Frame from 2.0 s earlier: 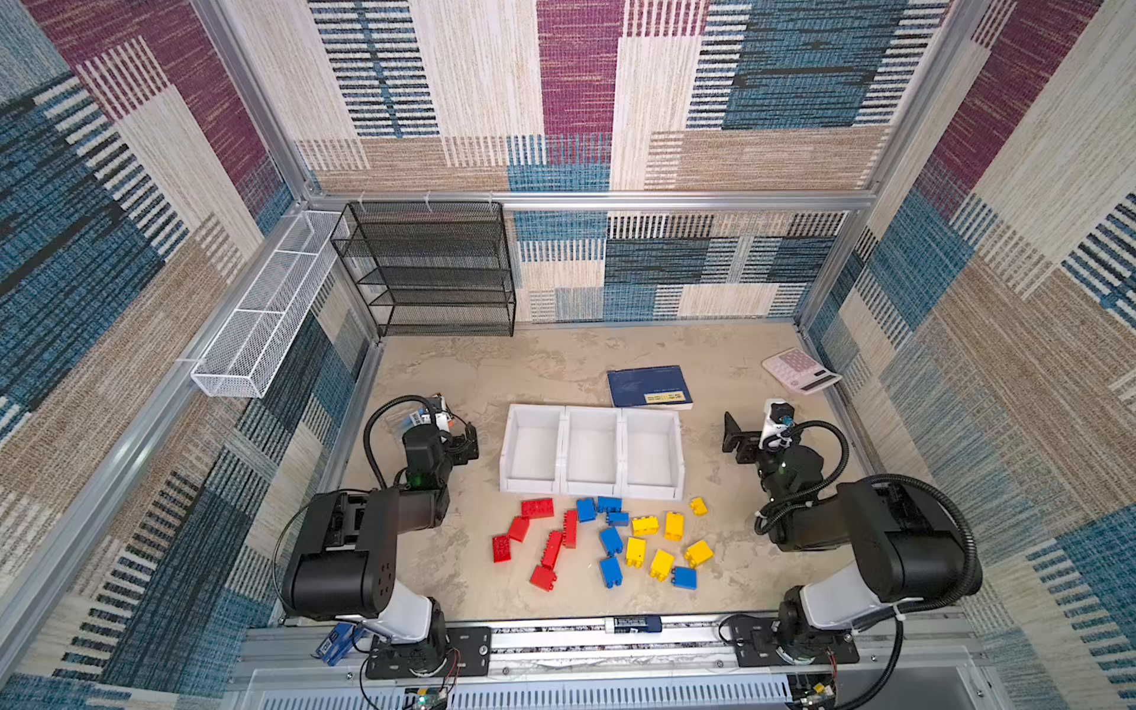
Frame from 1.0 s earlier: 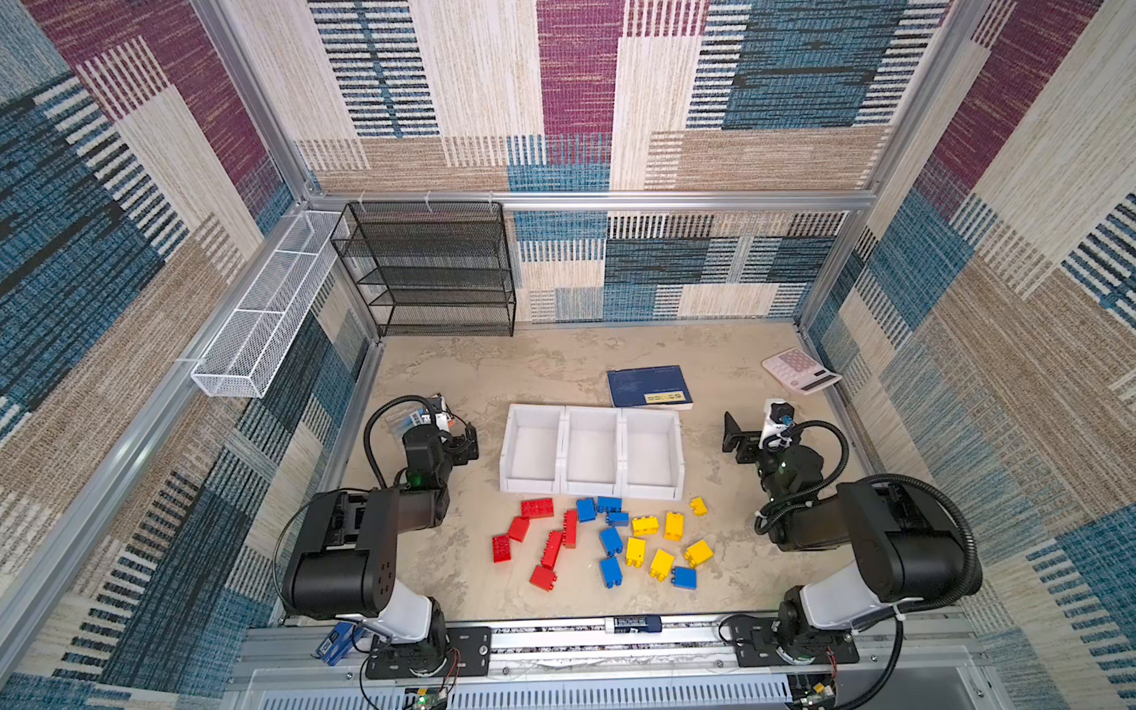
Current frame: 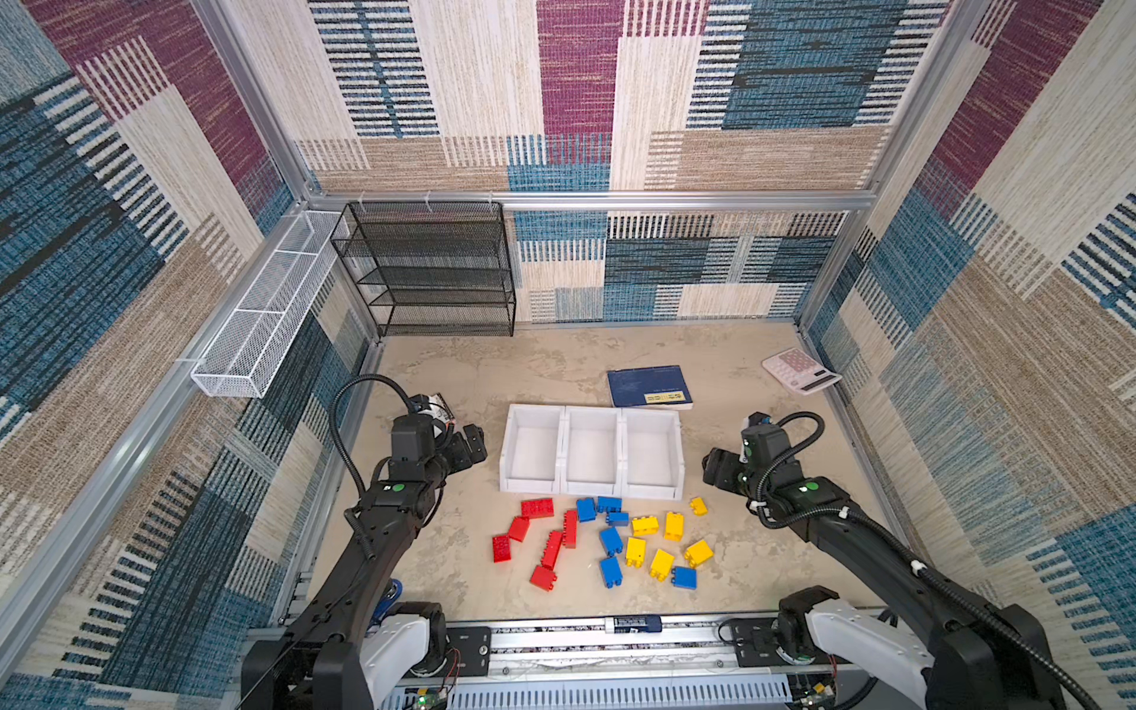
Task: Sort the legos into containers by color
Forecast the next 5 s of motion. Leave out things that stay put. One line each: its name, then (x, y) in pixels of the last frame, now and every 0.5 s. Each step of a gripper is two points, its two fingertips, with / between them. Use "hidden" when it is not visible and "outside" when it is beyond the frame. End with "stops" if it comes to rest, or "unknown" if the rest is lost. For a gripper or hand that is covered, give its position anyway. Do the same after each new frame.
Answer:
small yellow lego brick: (698, 506) (698, 506) hidden hidden hidden hidden (657, 461) stops
robot's left gripper: (441, 447)/(481, 432) (449, 449)/(488, 434) (450, 451)/(489, 435) (450, 453)/(489, 437) (451, 457)/(489, 440) (456, 461)/(493, 444) (473, 459)/(509, 446) (546, 483)/(583, 486) (573, 497)/(599, 502) (577, 503)/(600, 508) (576, 510)/(593, 514)
robot's right gripper: (703, 461)/(739, 472) (690, 497)/(719, 506) (688, 505)/(707, 508) (695, 505)/(706, 507) (678, 436)/(690, 438) (646, 449)/(661, 450) (638, 446)/(666, 448) (638, 430)/(668, 433) (647, 433)/(676, 437) (649, 439)/(678, 443) (653, 448)/(683, 452)

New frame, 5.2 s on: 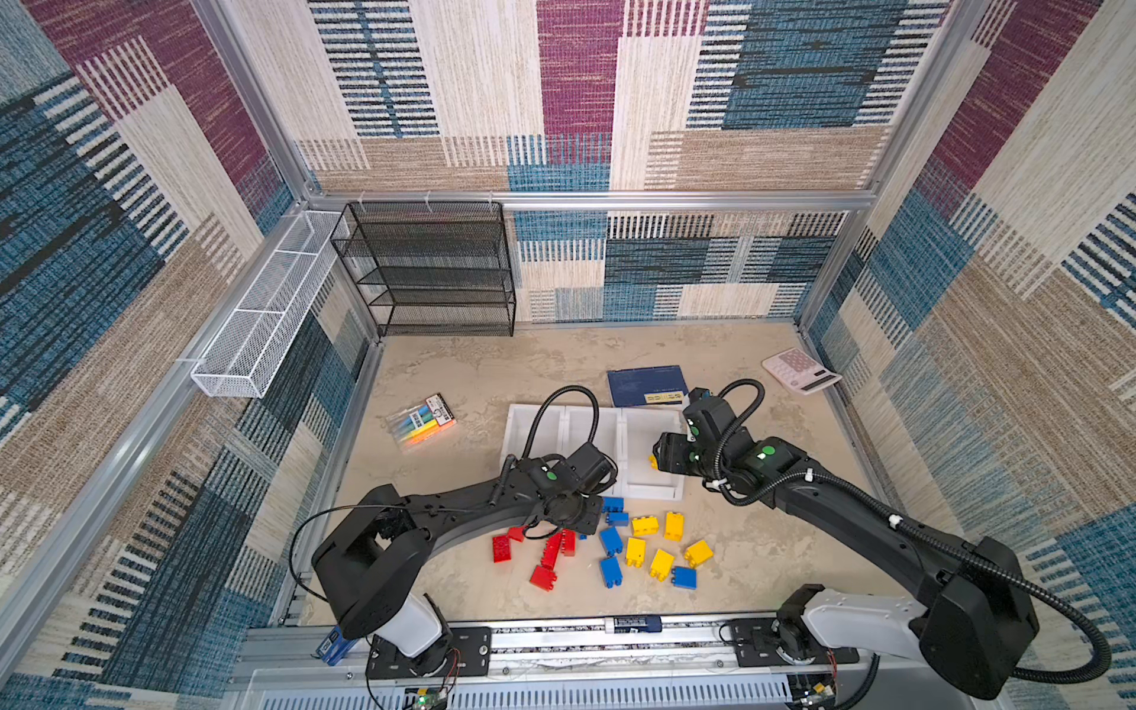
blue lego brick: (584, 527) hidden hidden hidden (603, 474) stops
long red lego brick: (552, 548) (552, 548) (552, 548) (552, 548) (552, 548) (552, 548) (552, 548) (551, 548) hidden (533, 456) (531, 462)
robot's left gripper: (577, 515)/(593, 520) (579, 523)/(588, 525) (593, 479)/(600, 481) (586, 454)/(602, 458) (581, 452)/(600, 456) (546, 495)/(567, 499) (532, 542)/(552, 545) (545, 548)/(557, 550) (552, 499)/(563, 500) (531, 451)/(541, 451) (526, 447)/(547, 446)

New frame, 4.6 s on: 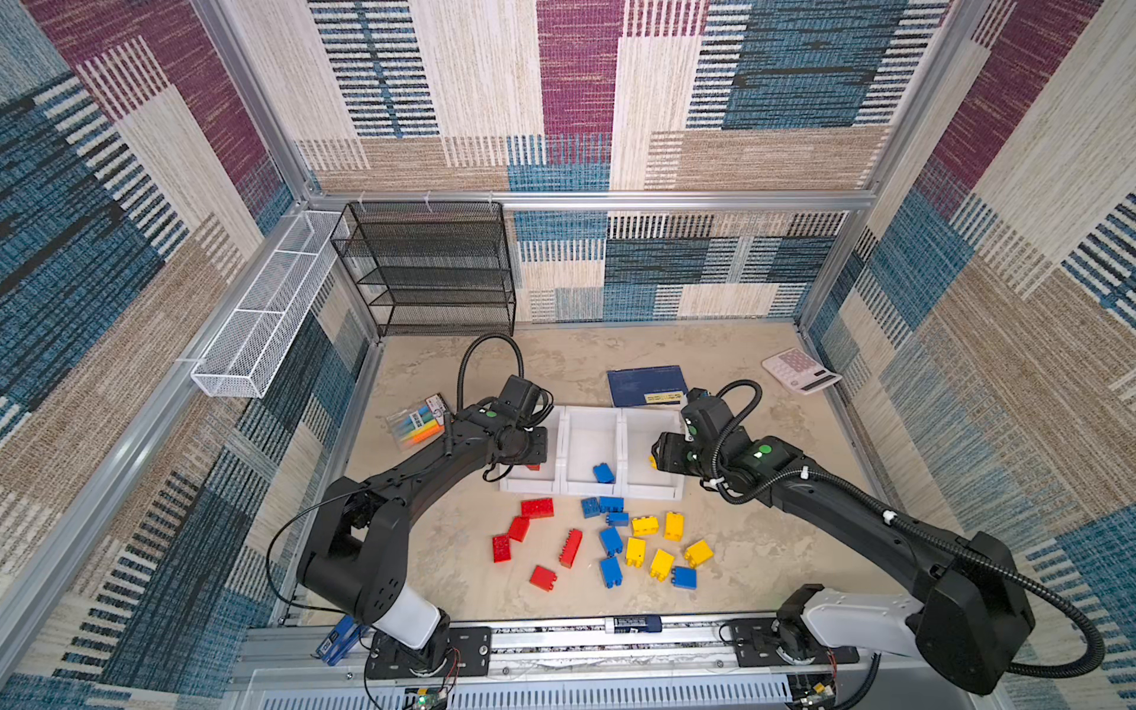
yellow lego brick: (675, 525) (675, 525) (675, 525) (675, 525) (674, 524) (656, 481) (650, 469) stops
robot's left gripper: (530, 453)/(540, 453) (525, 446)/(547, 445) (520, 444)/(543, 443) (521, 447)/(544, 446) (522, 451)/(545, 449) (520, 450)/(543, 448) (518, 453)/(542, 451) (517, 456)/(542, 454) (498, 509)/(528, 506) (492, 547)/(521, 544) (498, 551)/(512, 550)
robot's right gripper: (652, 450)/(680, 454) (653, 450)/(681, 454) (660, 472)/(687, 476) (663, 506)/(688, 509) (665, 519)/(680, 521) (642, 462)/(657, 462) (629, 457)/(663, 458) (625, 456)/(659, 456) stops

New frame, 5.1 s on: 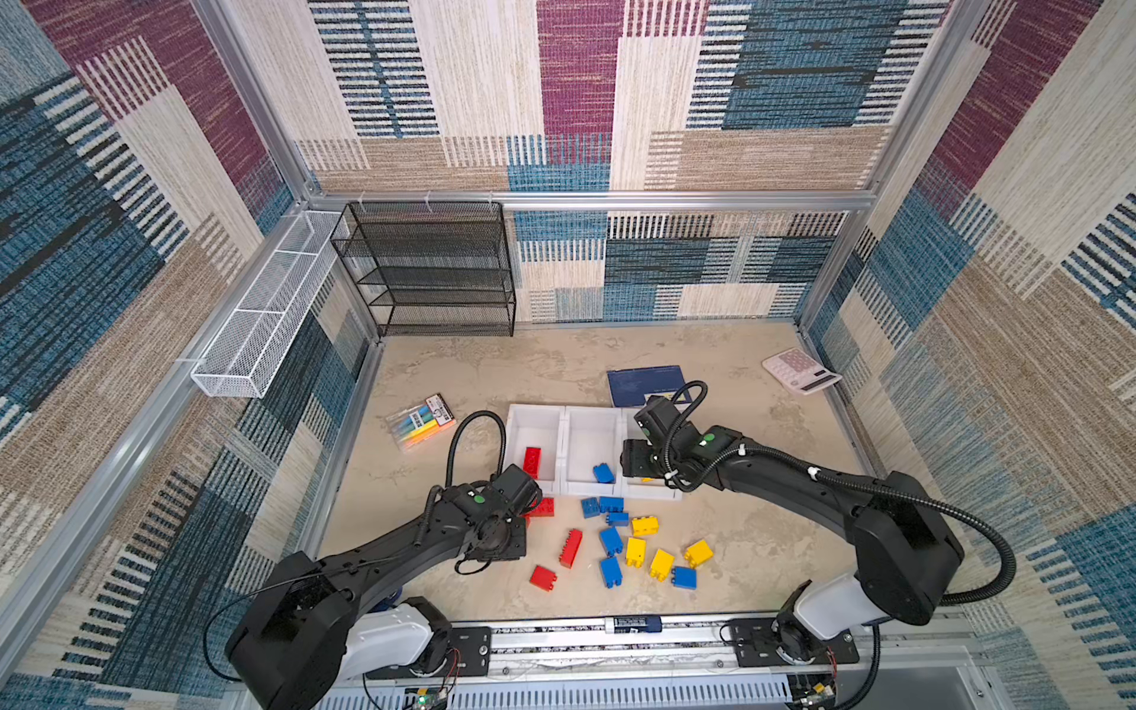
small blue lego brick: (618, 518) (618, 518) (618, 518) (618, 518) hidden hidden hidden hidden (582, 470) stops
robot's left gripper: (499, 549)/(514, 548) (525, 470)/(538, 470) (529, 461)/(553, 461) (526, 465)/(549, 465) (520, 471)/(544, 470) (520, 472)/(544, 471) (520, 473)/(544, 472) (518, 474)/(542, 473) (515, 475)/(539, 474) (514, 476)/(538, 475) (524, 489)/(549, 491)
robot's right gripper: (621, 460)/(654, 462) (622, 456)/(654, 459) (625, 456)/(657, 459) (623, 469)/(655, 469) (603, 511)/(636, 508) (605, 520)/(629, 517) (605, 518)/(625, 516) (586, 488)/(606, 485) (573, 460)/(602, 454) stops

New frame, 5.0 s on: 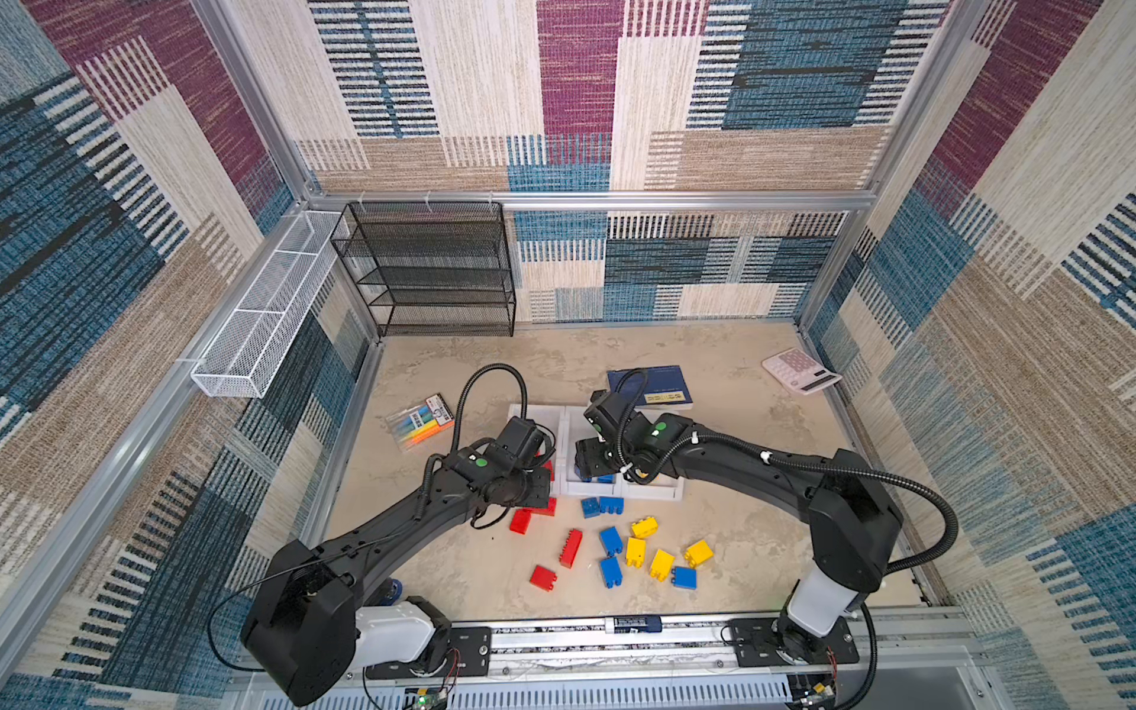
long red lego brick: (572, 547) (572, 547) (570, 552) hidden hidden (525, 460) stops
robot's left gripper: (524, 489)/(549, 491) (551, 535)/(574, 542) (568, 547)/(583, 553) (575, 523)/(586, 527) (533, 436)/(544, 437) (520, 437)/(542, 436) (516, 439)/(538, 439) (509, 447)/(531, 446) stops
robot's right gripper: (577, 460)/(609, 455) (600, 452)/(633, 451) (616, 448)/(649, 449) (617, 447)/(650, 449) (619, 447)/(652, 449) (623, 449)/(657, 451) (633, 464)/(665, 467) (634, 518)/(666, 516) (631, 529)/(657, 524) (631, 512)/(655, 507) (631, 455)/(654, 452)

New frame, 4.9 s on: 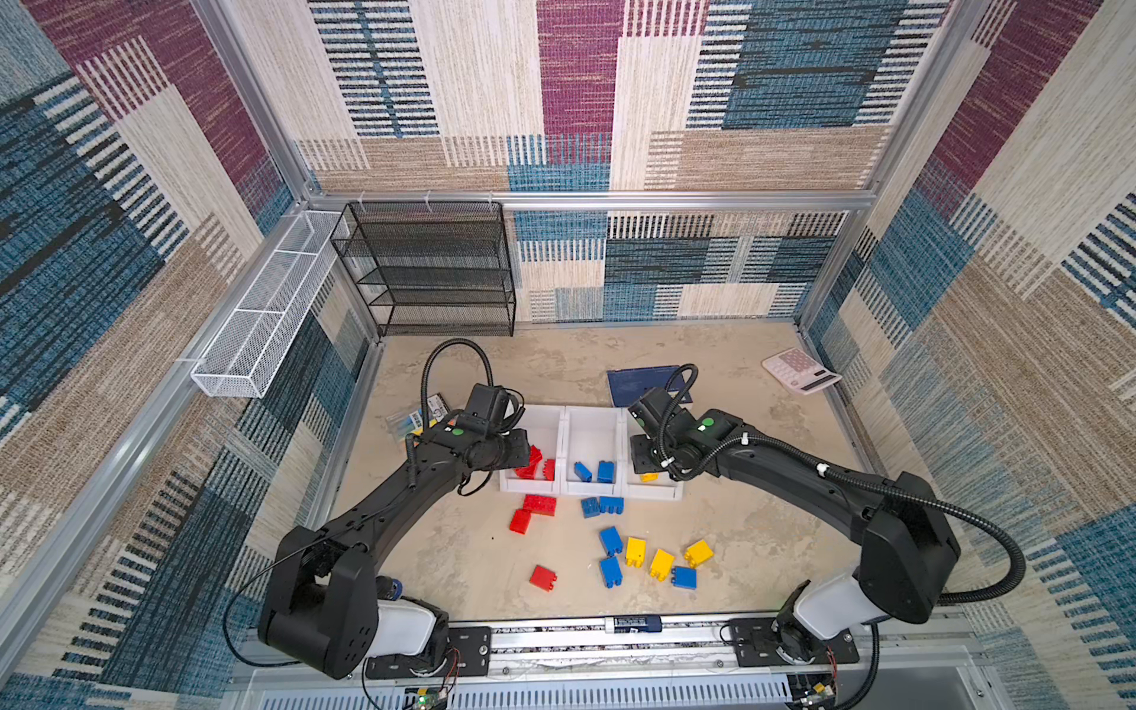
red lego brick: (520, 520) (520, 520) (520, 520) (520, 520) (520, 520) (520, 520) hidden hidden hidden (554, 440) (554, 440)
robot's left gripper: (507, 454)/(529, 451) (508, 457)/(530, 454) (507, 460)/(530, 457) (507, 466)/(529, 463) (511, 510)/(533, 507) (511, 518)/(533, 518) (516, 526)/(534, 527) (535, 480)/(549, 481) (538, 434)/(552, 434) (529, 419)/(552, 417) (524, 432)/(547, 430)
robot's right gripper: (633, 457)/(656, 454) (624, 453)/(658, 449) (625, 452)/(659, 449) (624, 452)/(658, 449) (619, 452)/(653, 449) (621, 453)/(655, 451) (621, 453)/(655, 452) (627, 457)/(661, 456) (628, 455)/(661, 455) (622, 450)/(656, 449) (612, 479)/(645, 476)

